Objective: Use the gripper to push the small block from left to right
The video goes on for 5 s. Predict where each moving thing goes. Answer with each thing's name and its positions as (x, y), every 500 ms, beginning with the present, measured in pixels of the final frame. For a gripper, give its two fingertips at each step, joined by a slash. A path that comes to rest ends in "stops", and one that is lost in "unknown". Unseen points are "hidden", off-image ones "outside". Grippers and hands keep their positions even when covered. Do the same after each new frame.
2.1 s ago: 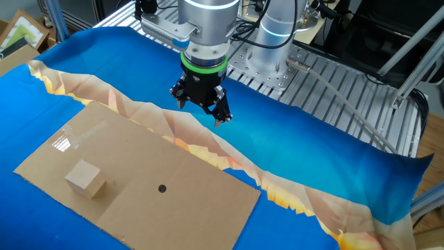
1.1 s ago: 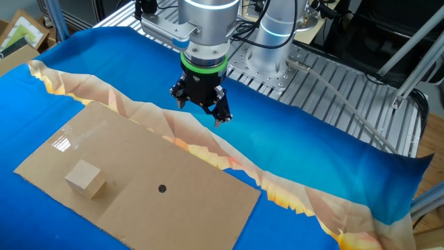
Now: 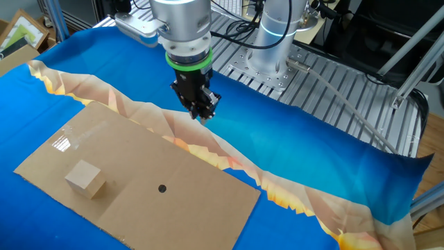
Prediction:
black two-finger gripper: (193, 119)/(203, 124) (195, 120)/(201, 123) (188, 124)/(191, 125) (175, 129)/(178, 130) (163, 132)/(165, 134) (153, 131)/(156, 132) (152, 132)/(155, 133) (152, 132)/(155, 133) (153, 132)/(156, 133) (145, 136)/(147, 138) (116, 148)/(119, 150)

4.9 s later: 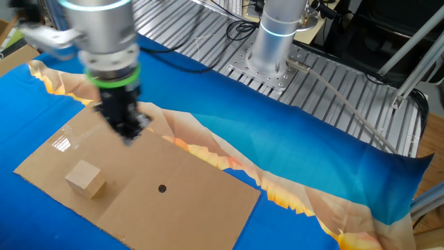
black two-finger gripper: (126, 144)/(129, 146) (75, 165)/(78, 166) (59, 167)/(62, 168) (59, 167)/(62, 168) (59, 167)/(62, 168) (51, 158)/(54, 160) (49, 160)/(52, 161) (55, 156)/(58, 158) (55, 156)/(58, 158) (55, 156)/(58, 158) (44, 166)/(46, 167)

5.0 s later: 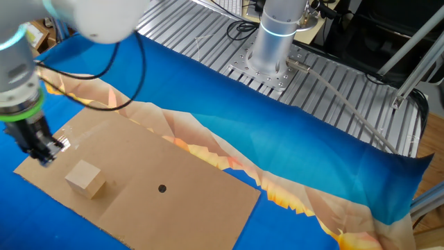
black two-finger gripper: (44, 166)/(46, 167) (48, 165)/(51, 167) (49, 167)/(52, 168) (50, 170)/(52, 171) (50, 172)/(53, 174) (51, 174)/(53, 175) (51, 174)/(53, 175) (51, 174)/(53, 175) (52, 174)/(55, 175) (56, 173)/(59, 174) (56, 173)/(59, 174)

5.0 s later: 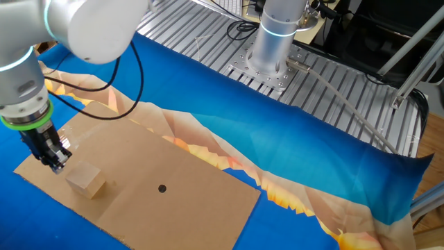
small wooden block: (85, 179) (85, 179) (85, 179) (85, 179) (85, 179) (86, 180) (88, 182) (92, 187) (93, 190) (96, 194) (96, 195)
black two-finger gripper: (56, 173)/(59, 174) (56, 173)/(59, 174) (56, 173)/(59, 174) (67, 173)/(70, 174) (70, 172)/(73, 174) (71, 173)/(74, 174) (78, 171)/(81, 173) (83, 174)/(86, 175) (85, 178)/(88, 179) (88, 181)/(91, 183) (85, 183)/(88, 185)

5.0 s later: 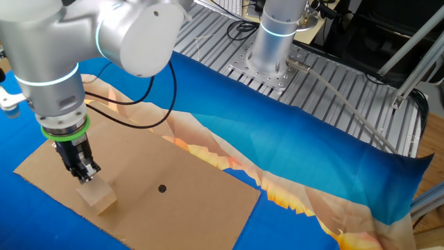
small wooden block: (96, 195) (101, 200) (103, 203) (106, 207) (107, 209) (108, 211) (110, 213) stops
black two-finger gripper: (85, 183)/(88, 185) (94, 186)/(96, 187) (97, 189)/(100, 191) (101, 192)/(104, 194) (102, 195)/(105, 196) (102, 198)/(104, 200) (101, 201)/(104, 203) (104, 201)/(107, 202) stops

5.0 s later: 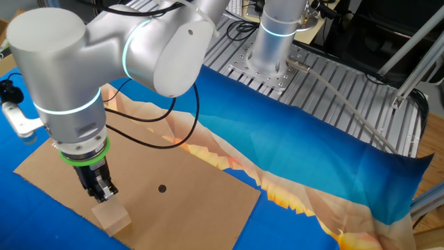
small wooden block: (111, 216) (111, 216) (111, 216) (111, 216) (111, 216) (111, 216) (111, 216) (111, 216) (116, 221) (121, 225) (127, 230)
black two-finger gripper: (105, 203)/(108, 204) (102, 203)/(105, 204) (101, 203)/(104, 205) (100, 204)/(102, 205) (98, 204)/(100, 205) (96, 204)/(99, 206) (93, 205)/(96, 206) (91, 206)/(94, 207) (99, 212)/(101, 214) (106, 219)/(109, 221) (114, 225)/(117, 227)

